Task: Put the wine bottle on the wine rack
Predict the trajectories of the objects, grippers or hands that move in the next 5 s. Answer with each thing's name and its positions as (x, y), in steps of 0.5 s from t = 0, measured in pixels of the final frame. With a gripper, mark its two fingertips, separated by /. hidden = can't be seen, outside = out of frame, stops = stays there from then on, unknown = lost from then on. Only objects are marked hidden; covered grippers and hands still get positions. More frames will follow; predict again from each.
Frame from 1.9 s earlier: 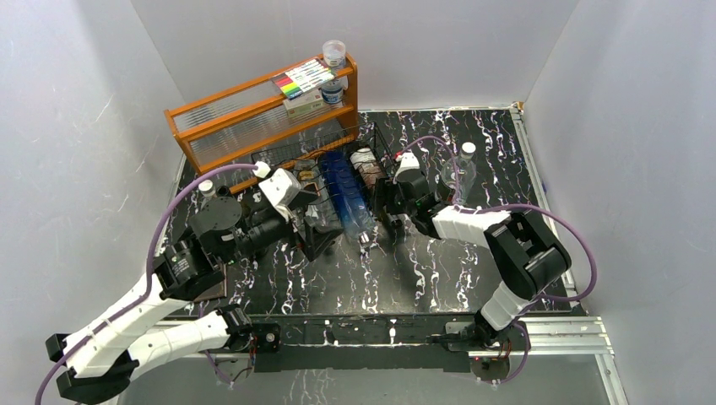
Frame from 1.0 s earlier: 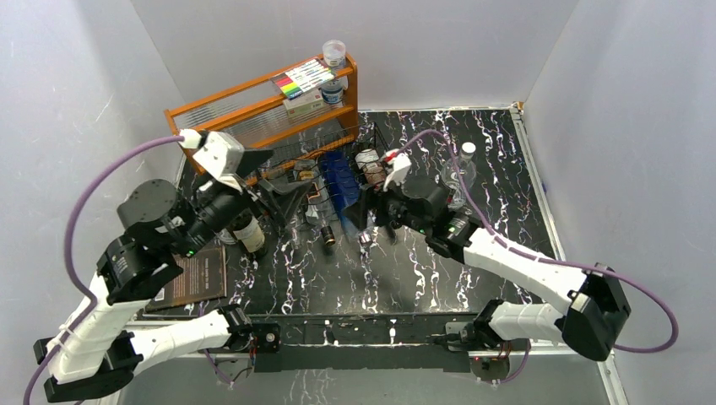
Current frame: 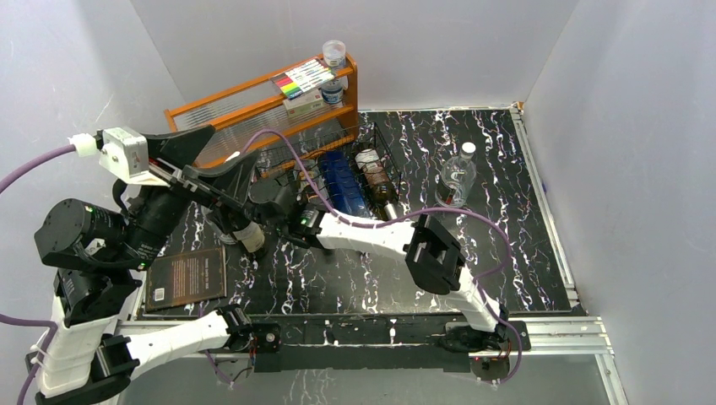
dark wine bottle with cream label: (246, 227) (241, 236) (280, 249) (323, 265) (351, 268) (362, 267) (362, 260) (360, 252) (358, 242) (351, 232) (344, 227)
robot's left gripper: (217, 125)/(261, 147) (215, 128)/(259, 150) (234, 139)/(277, 160) (260, 159)/(300, 182) (284, 205)/(315, 227) (317, 237)/(339, 264) (344, 255)/(358, 283) (353, 260)/(364, 283) (348, 252)/(359, 277) (328, 209)/(341, 239) (327, 199)/(334, 226)
robot's right gripper: (208, 214)/(227, 197) (218, 208)/(227, 200) (258, 220)/(267, 212) (313, 226)/(322, 218) (343, 226)/(353, 220) (354, 227)/(364, 221) (351, 224)/(361, 219) (346, 216)/(355, 211) (347, 214)/(358, 209) (365, 220)/(390, 209) (383, 224)/(410, 209)

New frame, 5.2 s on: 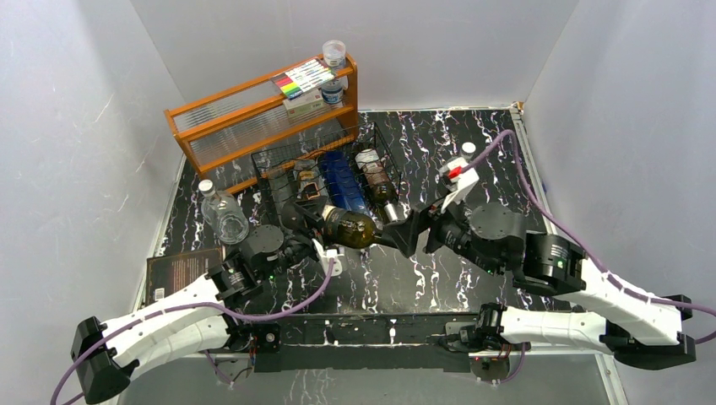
dark wine bottle with cream label: (341, 227) (336, 234) (332, 238) (331, 236) (330, 229) (346, 205) (346, 183) (321, 177) (291, 180) (283, 184) (278, 187)
robot's left gripper: (327, 199)/(334, 225) (326, 212)/(330, 236) (325, 213)/(329, 236) (324, 214)/(328, 238) (321, 209)/(328, 238) (310, 189)/(332, 221) (274, 158)/(315, 178) (229, 160)/(270, 166) (233, 164)/(273, 171) (235, 167)/(275, 174) (233, 171)/(274, 178)
robot's right gripper: (383, 226)/(409, 211) (369, 267)/(393, 247) (365, 270)/(381, 255) (361, 274)/(371, 264) (363, 272)/(370, 263) (379, 246)/(389, 239) (366, 230)/(377, 224) (322, 228)/(333, 224) (293, 224)/(304, 222) (284, 227)/(294, 226) (270, 222)/(294, 220)

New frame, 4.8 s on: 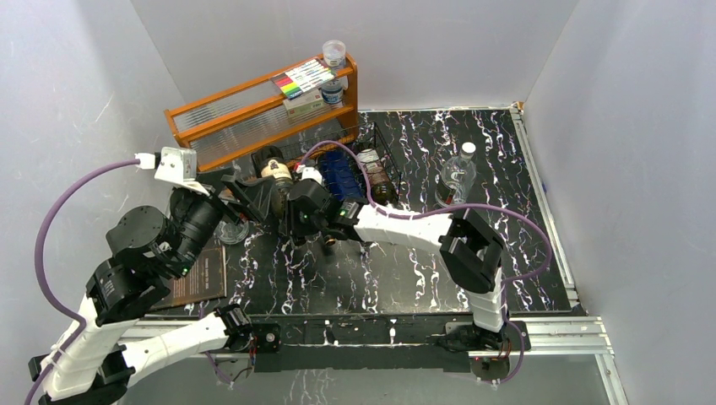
clear glass bottle with white cap: (456, 180) (456, 180) (456, 180) (456, 180) (456, 180) (456, 180) (457, 182) (449, 200) (437, 210) (426, 218) (422, 222)
robot's left gripper: (235, 168)/(275, 175) (234, 172)/(274, 179) (249, 163)/(288, 175) (329, 217)/(362, 230) (325, 230)/(357, 237) (323, 228)/(353, 237) (321, 227)/(351, 237) (350, 226)/(377, 240) (364, 227)/(393, 238) (382, 234)/(410, 243) (375, 227)/(404, 235)
robot's right gripper: (282, 227)/(293, 226) (270, 220)/(295, 216) (315, 176)/(346, 175) (410, 148)/(442, 155) (465, 142)/(497, 152) (456, 150)/(481, 155) (463, 156)/(476, 158) (457, 186)/(469, 191) (456, 200)/(466, 207) (441, 228)/(450, 235) (436, 246)/(445, 252)

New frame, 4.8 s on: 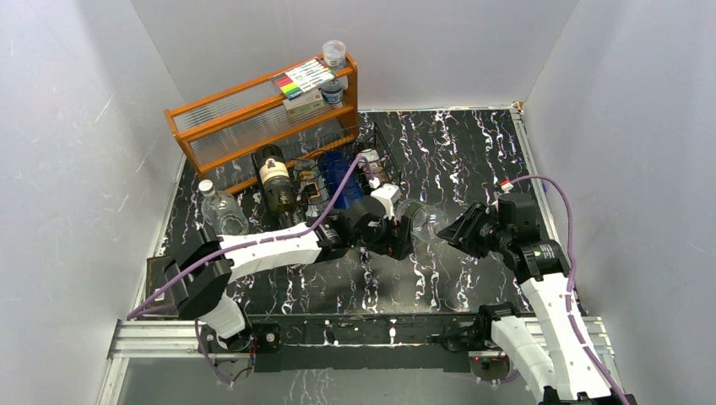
robot's left gripper: (385, 238)/(412, 248) (365, 215)/(396, 223) (346, 192)/(381, 200) (339, 193)/(375, 201) (337, 195)/(373, 203) (336, 195)/(372, 204) (334, 196)/(370, 205) (332, 195)/(368, 205) stops
robot's right gripper: (440, 234)/(449, 241) (435, 248)/(445, 254) (420, 266)/(432, 270) (419, 275)/(431, 276) (418, 270)/(434, 271) (414, 264)/(437, 266) (409, 254)/(431, 255) (414, 252)/(428, 253) (416, 250)/(428, 251) (417, 248)/(429, 249) (424, 248)/(435, 248)

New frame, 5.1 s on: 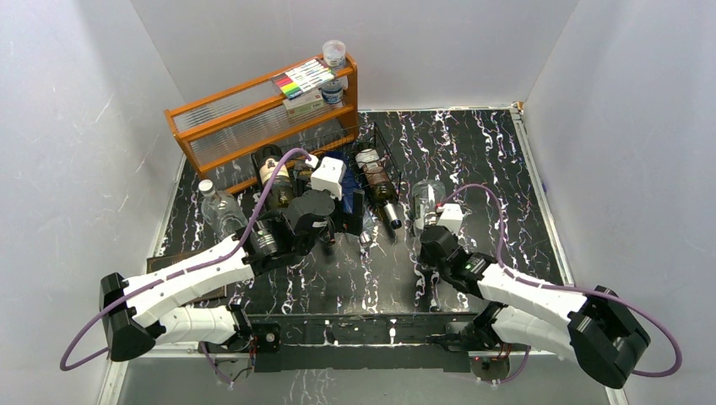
clear glass bottle with white cap: (428, 210) (432, 201) (418, 190) (378, 180) (345, 165) (321, 163) (309, 167) stops
robot's left gripper: (327, 197)/(364, 207) (327, 196)/(363, 206) (308, 182)/(347, 190) (287, 180)/(328, 185) (268, 177)/(309, 180) (251, 178)/(292, 181) (249, 180)/(291, 183) (252, 175)/(295, 182) (282, 180)/(322, 192) (228, 169)/(268, 166) (191, 188)/(225, 174)
robot's right gripper: (425, 245)/(436, 245) (427, 234)/(438, 235) (416, 227)/(427, 225) (377, 213)/(387, 209) (342, 197)/(352, 195) (317, 194)/(327, 193) (303, 188)/(319, 187) (306, 178)/(331, 178) (359, 180)/(385, 183) (371, 188)/(397, 192) (370, 195)/(395, 199)

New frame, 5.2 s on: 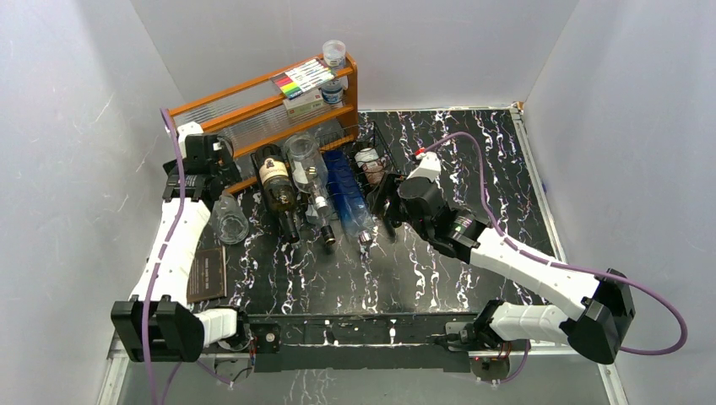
clear glass bottle with white cap: (224, 214) (224, 214) (248, 234) (274, 256) (295, 265) (313, 265) (333, 271) (348, 266) (356, 264) stops
robot's left gripper: (192, 190)/(224, 175) (204, 197)/(219, 190) (208, 205)/(219, 201) (237, 216)/(249, 214) (267, 232)/(278, 233) (289, 232)/(297, 236) (311, 239)/(318, 243) (348, 247)/(356, 255) (359, 233)/(375, 247) (350, 204)/(379, 226) (285, 160)/(320, 159)
robot's right gripper: (370, 195)/(395, 199) (374, 193)/(399, 197) (377, 193)/(402, 197) (381, 195)/(407, 199) (388, 193)/(414, 198) (395, 191)/(420, 197) (396, 192)/(421, 198) (403, 200)/(428, 206) (409, 211)/(434, 217) (391, 228)/(415, 225) (355, 238)/(376, 223)

